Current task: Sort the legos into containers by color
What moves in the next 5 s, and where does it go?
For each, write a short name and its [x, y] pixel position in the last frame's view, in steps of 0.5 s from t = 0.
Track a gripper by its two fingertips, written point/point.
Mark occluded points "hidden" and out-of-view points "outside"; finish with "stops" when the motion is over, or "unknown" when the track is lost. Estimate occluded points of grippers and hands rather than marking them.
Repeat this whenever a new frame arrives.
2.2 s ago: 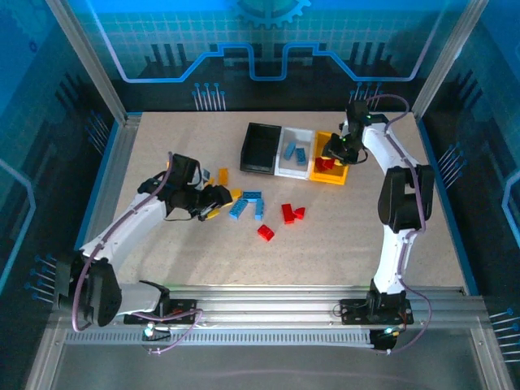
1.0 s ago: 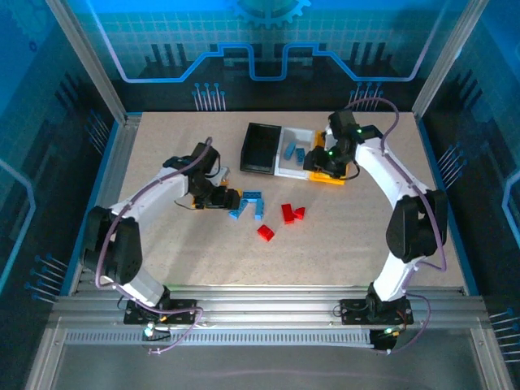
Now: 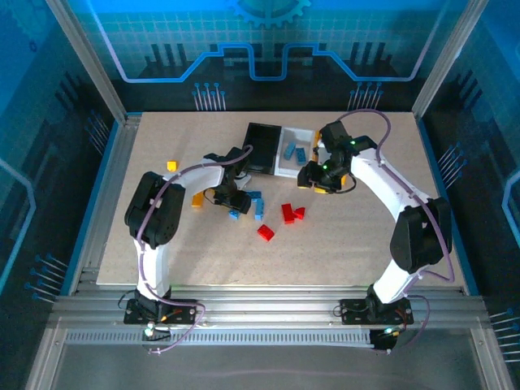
blue lego brick: [238, 209] [237, 210] [243, 195] [263, 171] [278, 168] [292, 165] hidden hidden [296, 165] [296, 165] hidden
blue lego brick: [259, 210] [259, 210] [259, 210] [259, 210] [259, 210] [259, 210] [259, 210] [259, 210] [259, 210] [263, 206] [280, 179]
robot's left gripper: [229, 207]/[243, 212] [234, 207]/[242, 210] [236, 201]/[244, 201] [271, 151]/[277, 147] [293, 143]/[300, 138] [291, 146]/[300, 139] [253, 165]/[268, 157] [196, 214]/[213, 206] [190, 231]/[208, 225] [194, 235]/[213, 230] [195, 232]/[215, 229]
robot's right gripper: [301, 186]/[314, 190] [296, 188]/[310, 192] [296, 192]/[309, 196] [302, 206]/[316, 210] [306, 221]/[320, 226] [307, 221]/[321, 226] [282, 220]/[297, 220] [250, 203]/[267, 201] [253, 211]/[267, 208] [261, 212]/[267, 211] [272, 175]/[278, 175]

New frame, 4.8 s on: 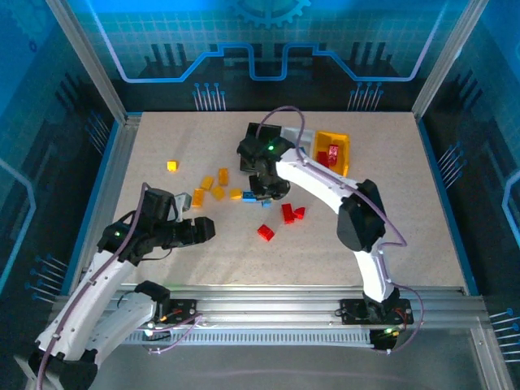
blue lego brick: [266, 198] [301, 149] [296, 155] hidden hidden hidden hidden hidden hidden hidden hidden
long yellow lego brick: [197, 198] [197, 198] [197, 198] [197, 198] [197, 198] [197, 198] [197, 198] [197, 198] [196, 198] [195, 198] [222, 180]
robot's left gripper: [194, 234]/[213, 230] [197, 231]/[217, 229] [194, 231]/[219, 228] [183, 231]/[211, 224] [186, 202]/[213, 195] [191, 198]/[211, 195] [192, 193]/[211, 191] [186, 195]/[207, 192] [189, 200]/[203, 198] [192, 200]/[200, 199] [208, 173]/[215, 170]
robot's right gripper: [264, 198]/[270, 197] [293, 143]/[298, 145] [293, 154]/[299, 156] [286, 154]/[300, 158] [272, 178]/[288, 179] [285, 193]/[301, 195] [290, 201]/[307, 203] [284, 208]/[301, 209] stops

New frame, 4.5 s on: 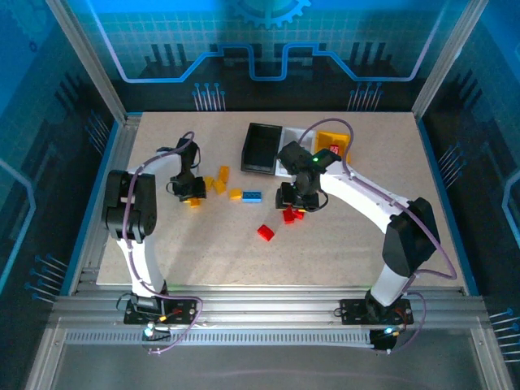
long yellow lego brick: [195, 198] [222, 180] [248, 162] [267, 148] [256, 153] stops
robot's left gripper: [192, 200]/[200, 199] [207, 174]/[214, 171] [261, 144]/[267, 140] [265, 148]/[273, 142] [249, 144]/[260, 136] [165, 152]/[184, 141] [159, 169]/[179, 160] [165, 168]/[182, 161] [170, 171]/[184, 166] stops
robot's right gripper: [282, 207]/[299, 209] [283, 208]/[300, 210] [295, 204]/[312, 207] [305, 212]/[323, 216] [296, 206]/[313, 209] [271, 200]/[288, 201] [273, 203]/[289, 204] [274, 205]/[291, 207] [274, 205]/[290, 207] [273, 207]/[289, 208] [270, 209]/[286, 210]

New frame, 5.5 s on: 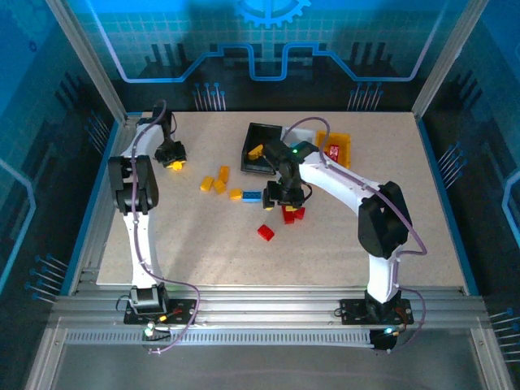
small yellow lego brick: [177, 165] [229, 151] [263, 154] [262, 156] stops
yellow lego brick: [219, 186] [219, 186] [219, 186] [219, 186] [219, 186] [219, 186] [219, 186] [219, 187] [221, 188] [234, 171] [247, 154]
robot's left gripper: [174, 165]/[181, 163] [227, 152]/[232, 148] [254, 147]/[262, 141] [248, 149]/[258, 143] [199, 175]/[215, 172] [211, 183]/[228, 180] [210, 185]/[228, 183] [213, 188]/[229, 186] [216, 188]/[226, 188] [217, 183]/[225, 182] [235, 152]/[241, 147]
robot's right gripper: [270, 209]/[286, 210] [276, 216]/[293, 216] [289, 219]/[306, 221] [285, 217]/[302, 218] [272, 218]/[289, 219] [273, 220]/[290, 220] [275, 223]/[292, 223] [276, 224]/[294, 224] [278, 224]/[295, 224] [278, 224]/[295, 224] [285, 219]/[302, 220]

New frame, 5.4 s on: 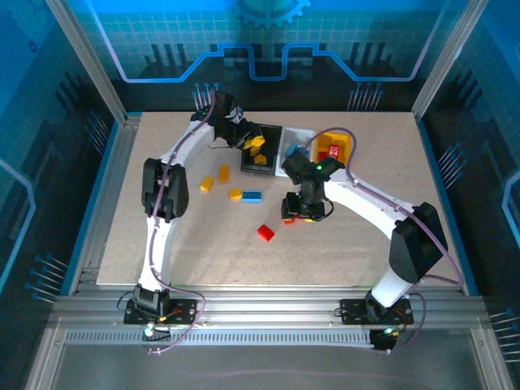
yellow lego brick: [258, 141] [264, 145] [268, 146] stops
red lego brick: [266, 232] [266, 232] [266, 232] [266, 232] [267, 232] [282, 206] [310, 164] [323, 162] [323, 165] hidden hidden
robot's left gripper: [253, 142]/[259, 137] [254, 144]/[263, 136] [232, 145]/[245, 138] [208, 190]/[224, 182] [199, 192]/[215, 184] [199, 194]/[216, 185] [223, 201]/[242, 196] [226, 206]/[245, 200] [226, 206]/[246, 201] [222, 211]/[243, 206] [218, 216]/[240, 211]
robot's right gripper: [288, 218]/[306, 219] [289, 218]/[307, 220] [278, 214]/[295, 215] [260, 237]/[275, 229] [263, 239]/[275, 230] [265, 227]/[272, 223] [313, 159]/[321, 161] [317, 160]/[328, 163] [309, 165]/[324, 167] [287, 209]/[304, 208] [292, 214]/[308, 215]

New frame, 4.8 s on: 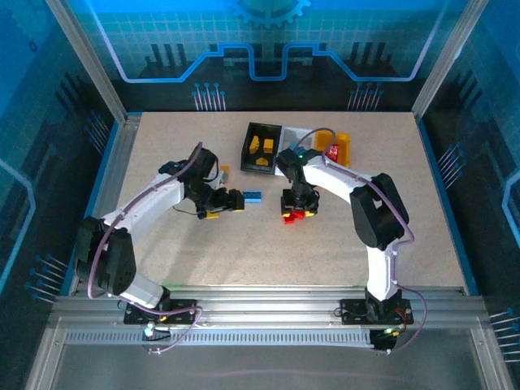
long red lego brick: [288, 214] [293, 211] [295, 204] [296, 192] [293, 215] [293, 219] [284, 213] stops
small red lego brick: [298, 214] [304, 212] [306, 207] [307, 196] [304, 217] [304, 220] [306, 222] [310, 213] [326, 169] [328, 167] hidden
robot's left gripper: [219, 215]/[241, 210] [218, 216]/[240, 211] [220, 215]/[241, 209] [229, 208]/[249, 201] [234, 213]/[253, 205] [233, 215]/[253, 206] [232, 216]/[252, 208] [232, 217]/[252, 209] [230, 219]/[251, 211] [228, 217]/[251, 210] [221, 220]/[245, 214]
robot's right gripper: [289, 214]/[306, 214] [298, 211]/[308, 212] [304, 205]/[312, 206] [302, 190]/[310, 192] [299, 219]/[308, 220] [297, 220]/[309, 221] [299, 224]/[311, 225] [302, 221]/[311, 222] [320, 162]/[328, 165] [319, 165]/[332, 170] [292, 206]/[313, 218]

